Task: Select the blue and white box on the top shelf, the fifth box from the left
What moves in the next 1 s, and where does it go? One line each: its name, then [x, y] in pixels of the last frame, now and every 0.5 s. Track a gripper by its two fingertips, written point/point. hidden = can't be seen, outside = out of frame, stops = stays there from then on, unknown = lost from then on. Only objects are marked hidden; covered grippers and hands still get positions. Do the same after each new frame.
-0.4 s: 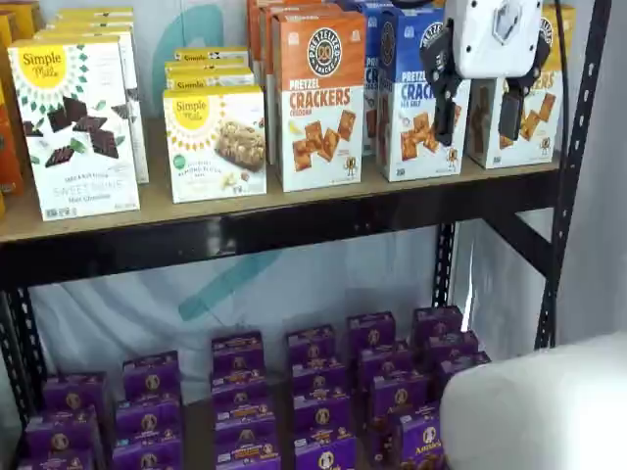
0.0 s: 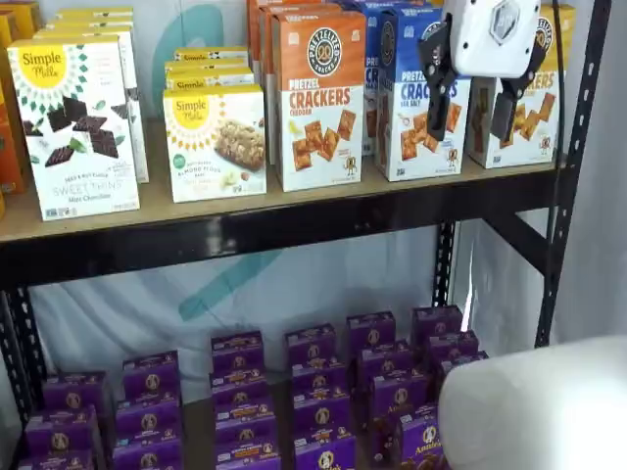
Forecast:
robot gripper: [434, 137]/[500, 139] [424, 107]/[481, 106] [413, 63]/[472, 60]

